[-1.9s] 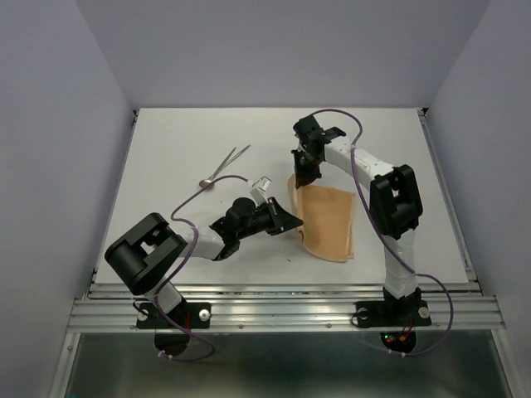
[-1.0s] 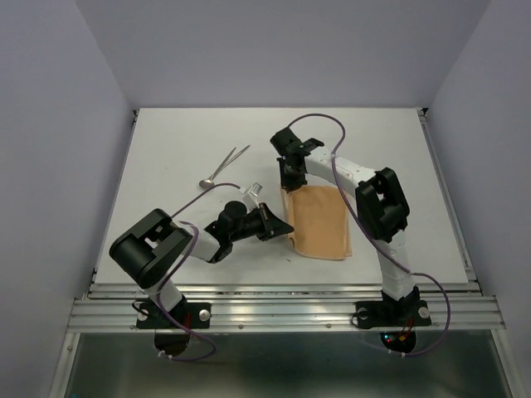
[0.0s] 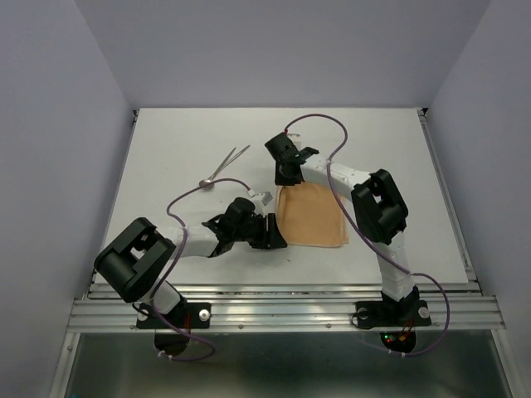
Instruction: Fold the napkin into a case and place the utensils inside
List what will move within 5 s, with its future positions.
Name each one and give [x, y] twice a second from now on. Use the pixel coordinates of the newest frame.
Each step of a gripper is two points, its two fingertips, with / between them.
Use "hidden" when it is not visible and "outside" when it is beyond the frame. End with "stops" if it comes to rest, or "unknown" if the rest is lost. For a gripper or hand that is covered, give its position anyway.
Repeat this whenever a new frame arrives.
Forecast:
orange cloth napkin: [311, 214] [307, 211] [303, 208] [303, 207] [303, 207] [303, 207] [303, 207] [303, 207] [303, 207] [300, 209] [298, 209]
robot's left gripper: [278, 243]/[287, 244] [270, 238]/[281, 239] [257, 228]/[268, 227] [260, 197]/[260, 197] [266, 176]/[266, 176] [266, 182]/[266, 182] [266, 182]/[266, 182] [263, 178]/[263, 178] stops
robot's right gripper: [284, 181]/[284, 181] [277, 178]/[284, 178] [256, 178]/[271, 178] [282, 167]/[294, 169] [276, 171]/[287, 173] [271, 176]/[280, 177] [275, 179]/[275, 179] [276, 180]/[276, 180] [274, 180]/[274, 180] [268, 184]/[268, 184] [260, 180]/[260, 180]

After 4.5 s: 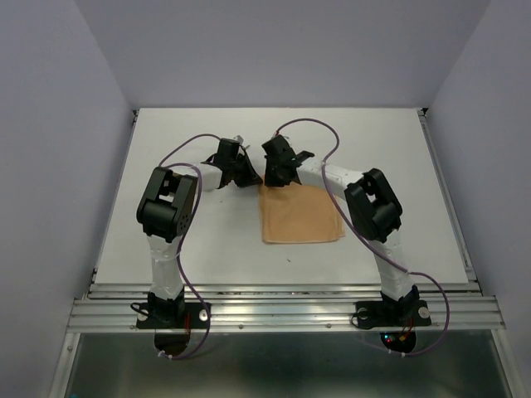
robot's left gripper: [261, 181]/[261, 181] [261, 180]/[261, 180] [255, 180]/[255, 180] [254, 184]/[254, 184] [257, 181]/[257, 181] [257, 181]/[257, 181] [249, 182]/[249, 182] [246, 179]/[256, 174] [256, 178]/[263, 175] stops
robot's right gripper: [268, 184]/[268, 184] [260, 180]/[260, 180] [260, 180]/[260, 180] [260, 180]/[260, 180] [260, 180]/[260, 180] [257, 179]/[257, 179] [255, 182]/[263, 182] [307, 161]/[315, 163] [318, 169]/[328, 173] [326, 173]/[337, 177] [328, 173]/[339, 177]

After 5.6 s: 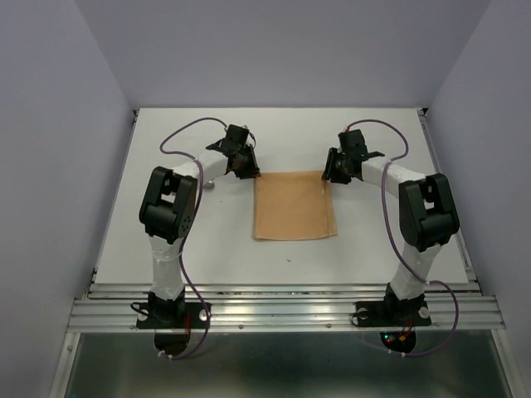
orange cloth napkin: [294, 206] [294, 206] [295, 204] [295, 201] [295, 201] [295, 201] [296, 200] [283, 213] [284, 222] stops
robot's left gripper: [257, 176]/[260, 175] [259, 177]/[262, 176] [264, 174]/[267, 174] [272, 176]/[274, 176] [270, 179]/[273, 179] [270, 179]/[273, 179] [271, 178]/[273, 178] [271, 186]/[273, 186] [283, 191]/[285, 191] [284, 192]/[288, 193] [288, 186]/[292, 187]
robot's right gripper: [322, 178]/[329, 180] [318, 176]/[319, 176] [316, 169]/[316, 169] [312, 164]/[319, 166] [315, 161]/[315, 161] [312, 167]/[312, 167] [315, 165]/[315, 165] [317, 193]/[317, 193] [320, 186]/[329, 188] [318, 195]/[333, 197] [320, 197]/[325, 197]

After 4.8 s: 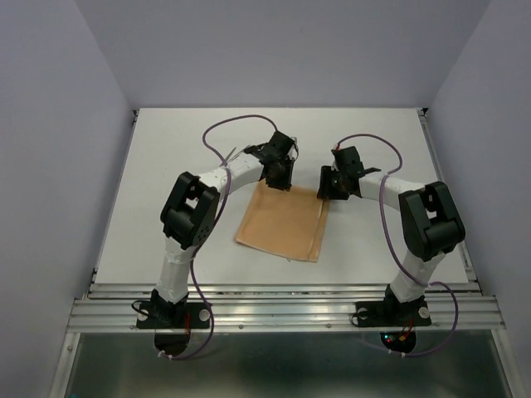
robot's left gripper: [285, 189]/[289, 190] [300, 186]/[300, 186] [305, 191]/[305, 191] [299, 187]/[299, 187] [285, 180]/[285, 180] [247, 175]/[258, 173] [240, 185]/[248, 183] [237, 187]/[244, 185] [244, 185]/[244, 185] [244, 185]/[246, 185] [292, 182]/[292, 182]
robot's right gripper: [318, 196]/[328, 197] [321, 197]/[324, 197] [319, 197]/[322, 197] [315, 194]/[326, 196] [316, 194]/[326, 196] [313, 193]/[325, 195] [313, 193]/[324, 195] [313, 193]/[324, 195] [310, 190]/[319, 192] [314, 190]/[315, 191] [316, 186]/[322, 188]

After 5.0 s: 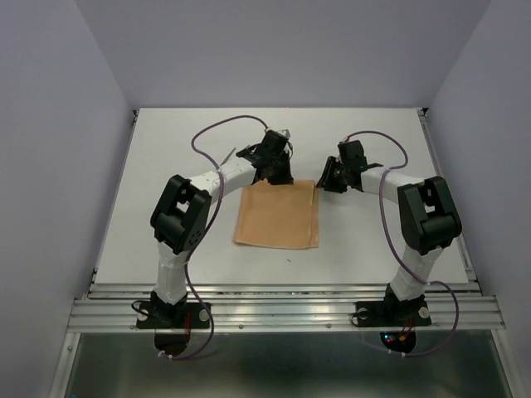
robot's left gripper: [292, 182]/[292, 182] [297, 179]/[297, 179] [297, 184]/[297, 184] [297, 184]/[297, 184] [296, 181]/[296, 181] [295, 181]/[295, 181] [295, 180]/[295, 180] [294, 179]/[294, 179] [279, 180]/[279, 180] [269, 185]/[269, 185] [269, 185]/[269, 185]
robot's right gripper: [316, 186]/[322, 188] [312, 183]/[321, 186] [306, 179]/[318, 184] [308, 182]/[311, 183] [309, 182]/[310, 183] [309, 183]/[309, 183] [296, 176]/[296, 176] [289, 175]/[289, 175] [284, 179]/[284, 179] [284, 178]/[284, 178] [279, 179]/[279, 179]

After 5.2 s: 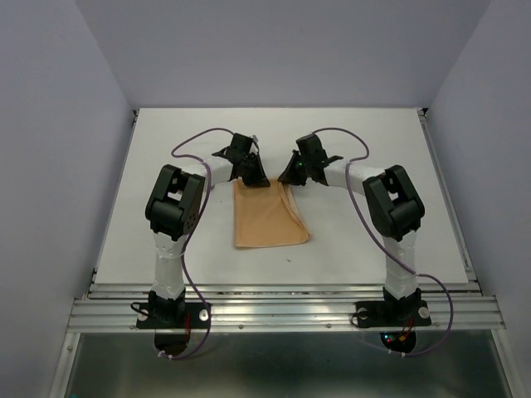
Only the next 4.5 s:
robot's left gripper: [269, 185]/[269, 185] [270, 185]/[270, 185] [270, 185]/[270, 185] [270, 185]/[270, 185] [260, 191]/[267, 189] [262, 195]/[272, 191] [268, 192]/[276, 189] [272, 191]/[272, 191] stops
robot's right gripper: [278, 180]/[278, 180] [274, 175]/[274, 175] [273, 178]/[273, 178] [273, 177]/[273, 177] [273, 176]/[273, 176] [273, 176]/[273, 176] [273, 176]/[273, 176] [271, 176]/[274, 177] [277, 173]/[293, 180] [286, 204]/[300, 210]

